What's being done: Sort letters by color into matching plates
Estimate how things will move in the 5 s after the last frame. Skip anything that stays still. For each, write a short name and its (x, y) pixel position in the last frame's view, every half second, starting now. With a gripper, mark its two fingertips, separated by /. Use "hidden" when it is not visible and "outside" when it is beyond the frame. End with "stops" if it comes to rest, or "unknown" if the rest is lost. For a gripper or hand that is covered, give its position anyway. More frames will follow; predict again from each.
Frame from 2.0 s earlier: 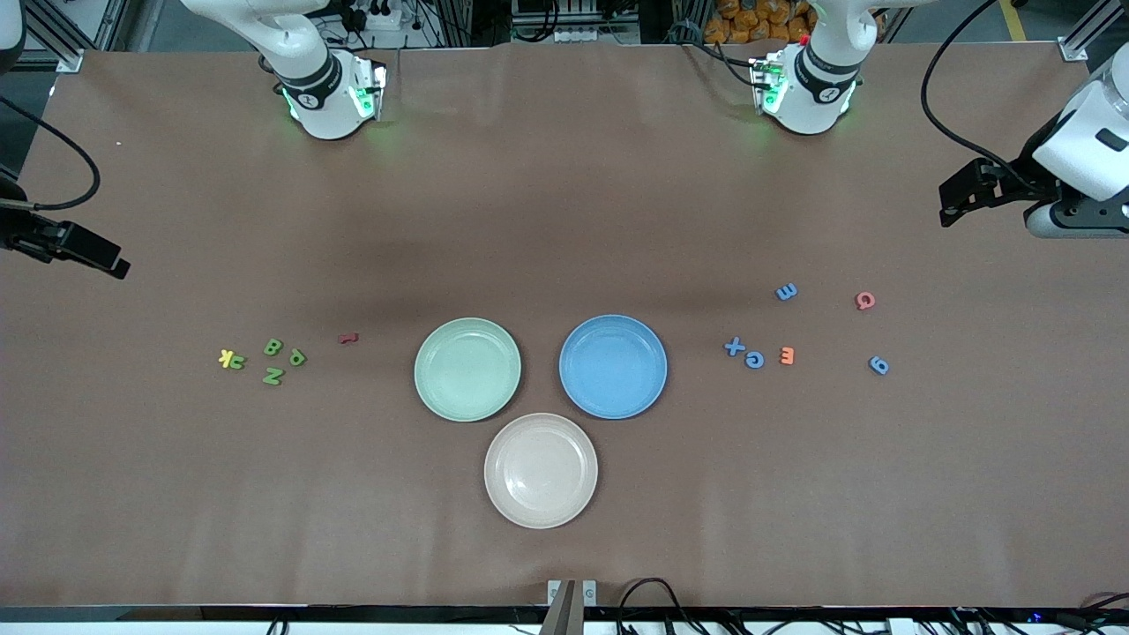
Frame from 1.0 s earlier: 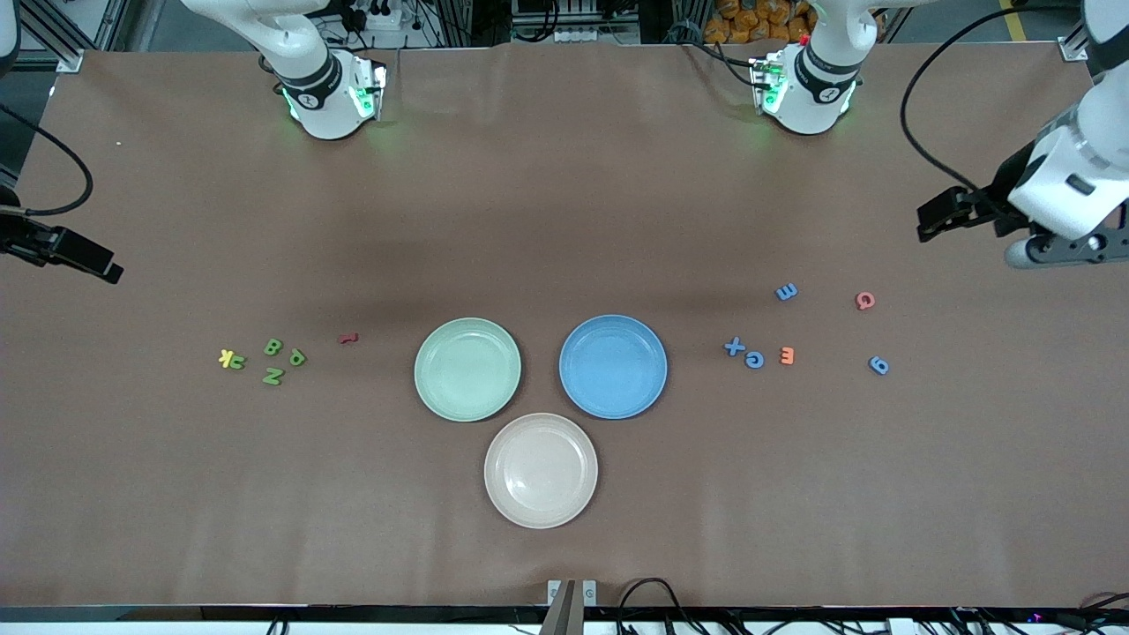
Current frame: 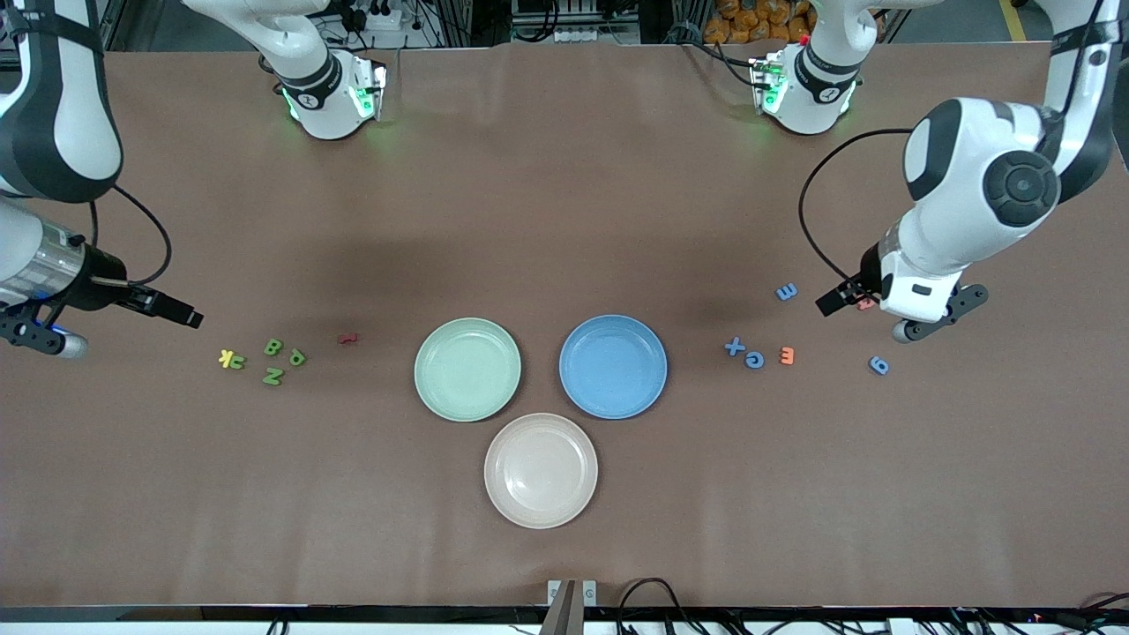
robot's left gripper: (824, 310)/(869, 284) (799, 334)/(834, 302) (740, 343)/(771, 311) (713, 350)/(744, 321) (712, 360)/(744, 332) (712, 363)/(744, 335) (717, 363)/(739, 343) (723, 360)/(734, 349) (721, 364)/(733, 353) (708, 363)/(721, 353) (682, 354)/(696, 344)
robot's right gripper: (154, 306)/(200, 322) (189, 304)/(230, 322) (208, 318)/(246, 336) (224, 326)/(260, 345) (238, 329)/(273, 348) (247, 328)/(281, 347) (252, 329)/(286, 348) (255, 328)/(288, 346) (262, 333)/(285, 345) (267, 336)/(284, 345) (270, 338)/(282, 345)

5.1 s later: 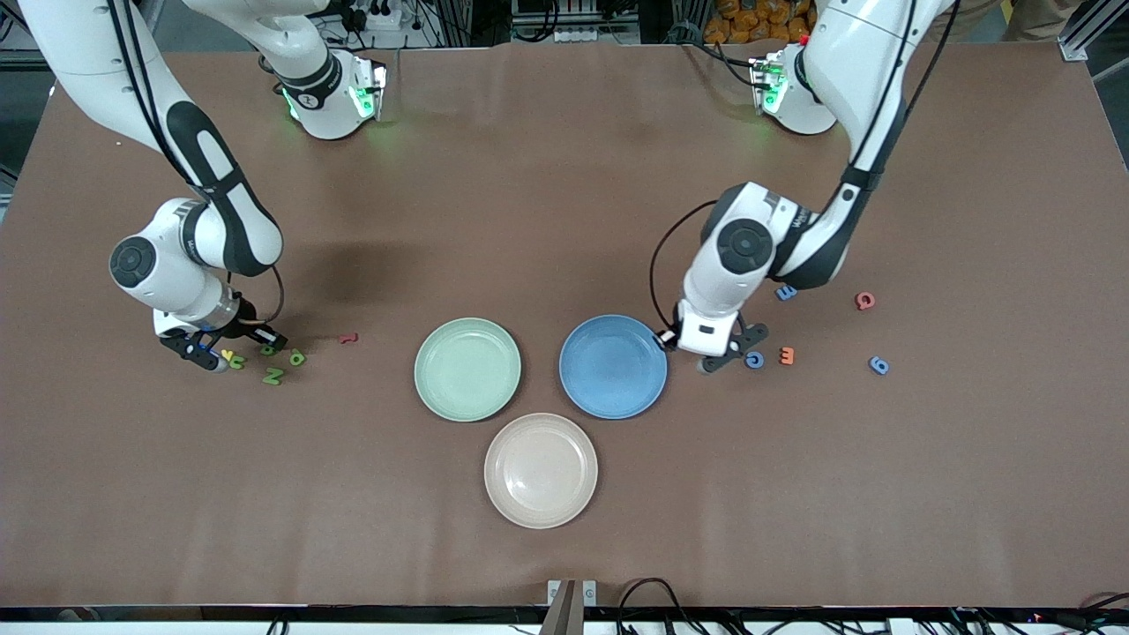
green letter B: (272, 347) (272, 347) (272, 347) (272, 348) (268, 352) (271, 358) (302, 363) (344, 363) hidden hidden hidden
robot's left gripper: (669, 346)/(683, 337) (639, 338)/(654, 330) (615, 340)/(631, 333) (600, 345)/(621, 338) (613, 361)/(656, 344) (684, 385)/(729, 369) (718, 370)/(765, 360) (733, 363)/(781, 359) (734, 359)/(781, 357) (727, 356)/(772, 355) (726, 354)/(771, 354)
robot's right gripper: (270, 338)/(282, 345) (270, 338)/(282, 345) (270, 338)/(282, 345) (269, 340)/(280, 346) (268, 343)/(279, 349) (268, 348)/(280, 352) (294, 358)/(307, 360) (364, 349)/(379, 348) (420, 334)/(435, 332) (444, 347)/(461, 345) (420, 355)/(463, 348)

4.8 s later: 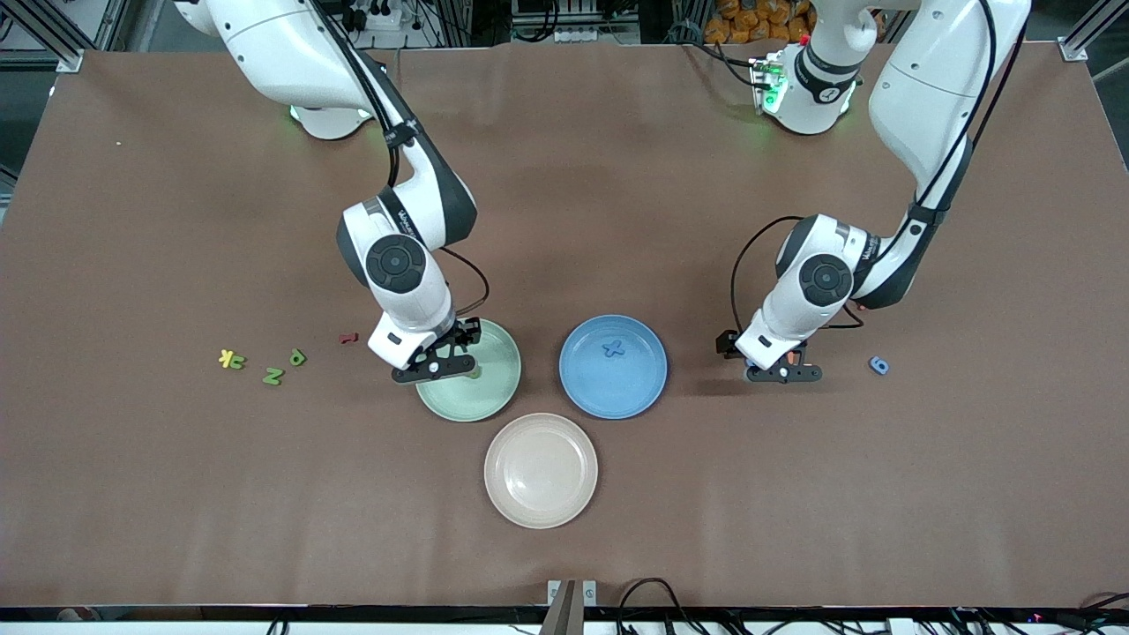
blue letter G: hidden hidden (750, 362) (750, 365) (738, 367) (705, 363) (676, 360) (651, 359) (637, 362) stops
robot's left gripper: (727, 355)/(772, 354) (726, 354)/(769, 354) (742, 358)/(758, 358) (741, 361)/(757, 361) (731, 367)/(748, 366) (695, 364)/(712, 362) (666, 361)/(683, 358) (626, 349)/(643, 345) (622, 357)/(660, 347) (679, 368)/(726, 360) (738, 371)/(786, 366)
robot's right gripper: (432, 352)/(463, 347) (381, 368)/(432, 363) (320, 378)/(370, 380) (281, 375)/(326, 385) (264, 358)/(302, 376) (266, 346)/(298, 373) (273, 341)/(302, 368) (279, 342)/(307, 369) (285, 345)/(308, 368) stops

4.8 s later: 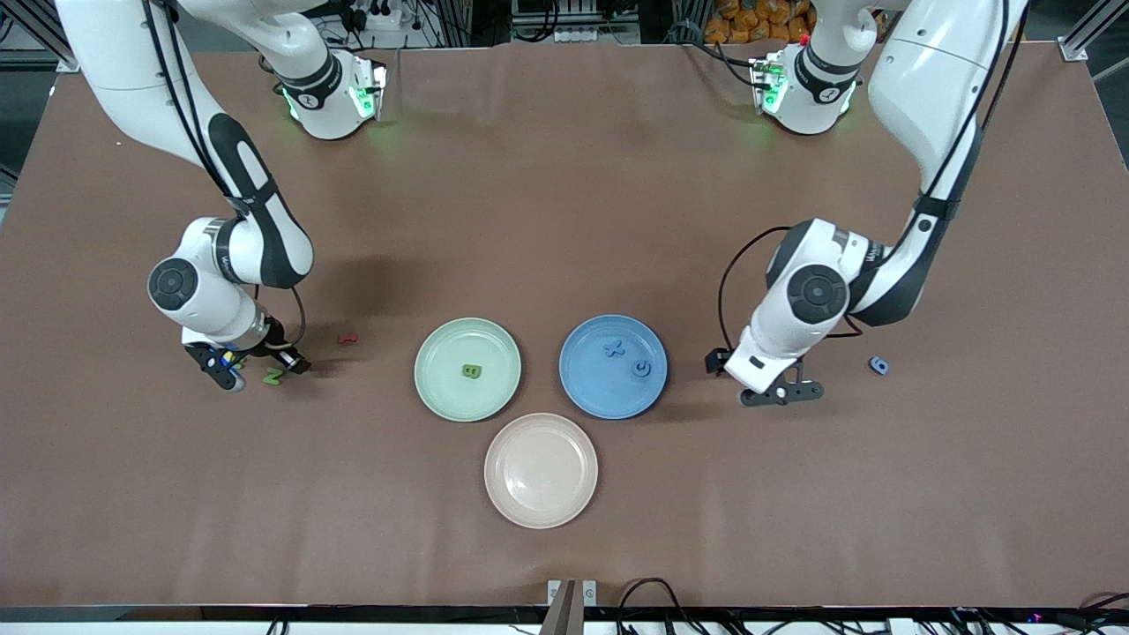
robot's left gripper: (721, 371)/(769, 366) (791, 371)/(839, 361) (858, 366)/(901, 349) (859, 382)/(895, 357) (879, 390)/(909, 362) (871, 391)/(895, 359) (867, 390)/(891, 358) (866, 388)/(891, 358) (878, 380)/(887, 369) stops
robot's right gripper: (288, 349)/(306, 366) (290, 351)/(302, 362) (291, 351)/(302, 362) (292, 347)/(306, 355) (309, 355)/(325, 361) (362, 355)/(380, 358) (414, 350)/(433, 351) (443, 355)/(466, 355) (411, 362)/(458, 362) (350, 382)/(400, 381) (286, 390)/(335, 396)

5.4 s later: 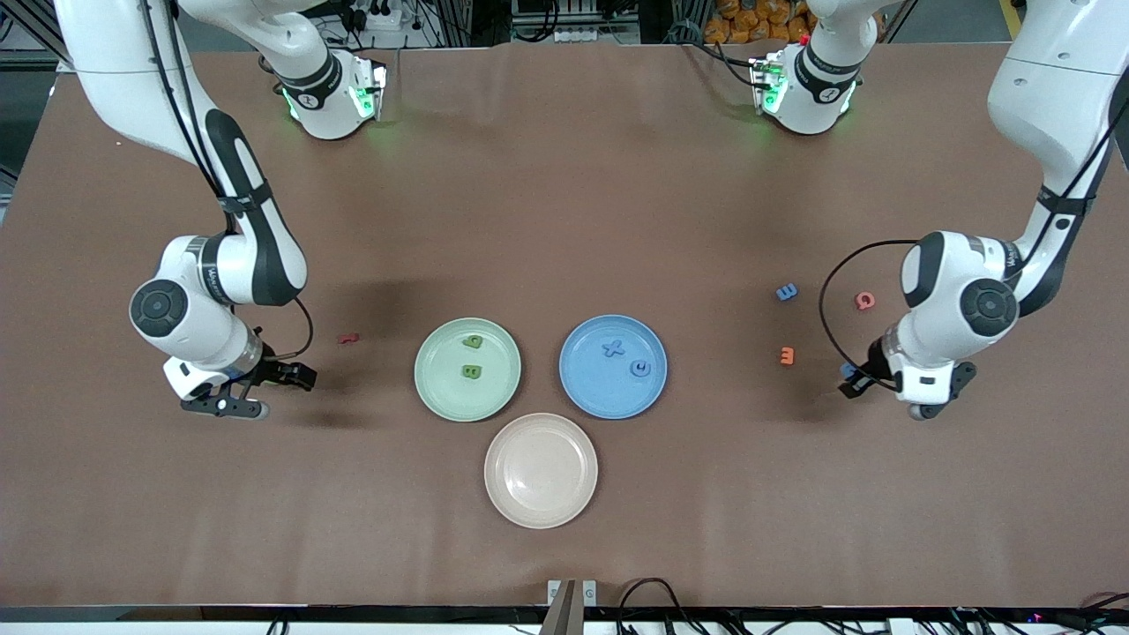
small blue looped letter: (849, 370) (758, 361) (654, 335) (612, 326) hidden hidden hidden (607, 347) stops
robot's left gripper: (851, 385)/(862, 374) (754, 373)/(767, 364) (661, 344)/(674, 335) (623, 332)/(637, 323) (612, 348)/(625, 340) (598, 354)/(632, 339) (615, 360)/(658, 343) (660, 362)/(706, 352) (710, 330)/(758, 328) (752, 312)/(800, 315) (773, 317)/(821, 319)
robot's right gripper: (262, 382)/(308, 387) (249, 371)/(295, 376) (239, 368)/(284, 374) (244, 364)/(288, 370) (249, 366)/(292, 373) (253, 367)/(293, 374) (257, 373)/(289, 380) (260, 375)/(288, 380) (263, 378)/(284, 382) (265, 379)/(281, 382) (273, 379)/(289, 382)

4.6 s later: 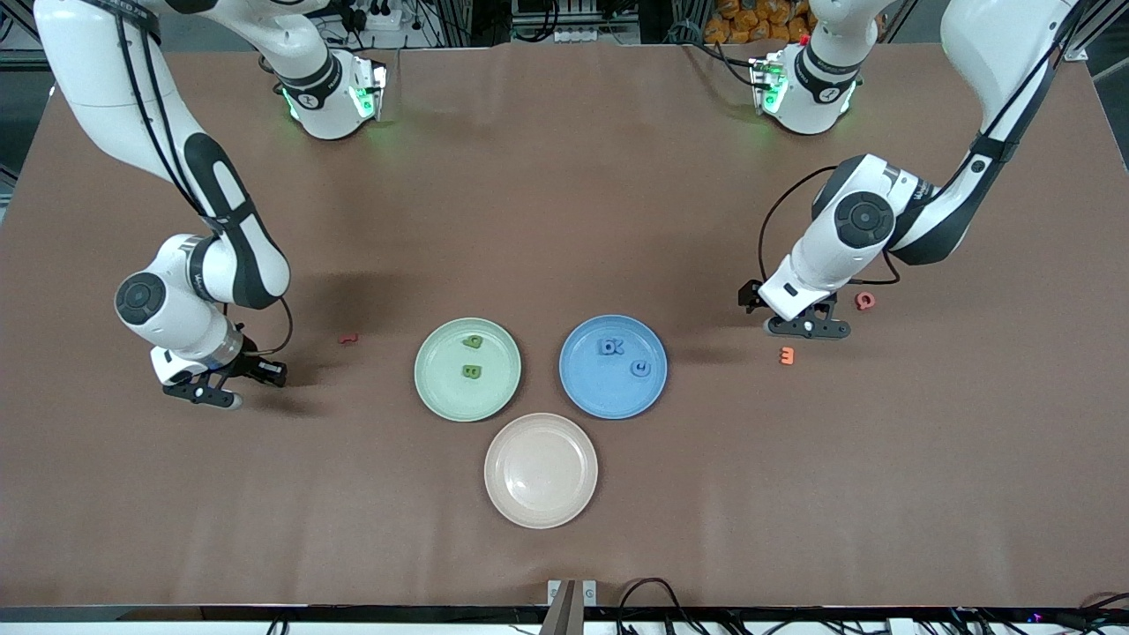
robot's left gripper: (751, 310)/(799, 313) (784, 321)/(833, 322) (805, 317)/(855, 320) (793, 297)/(842, 305) (765, 299)/(810, 289) (817, 319)/(851, 293) (794, 293)/(828, 271) (771, 280)/(807, 261) (769, 293)/(805, 274) stops
robot's right gripper: (265, 379)/(281, 382) (279, 379)/(295, 383) (311, 382)/(326, 386) (377, 374)/(393, 379) (428, 358)/(444, 363) (435, 350)/(459, 358) (409, 356)/(454, 363) (361, 376)/(408, 379) (303, 399)/(351, 384) (276, 407)/(322, 384) (222, 404)/(272, 387)

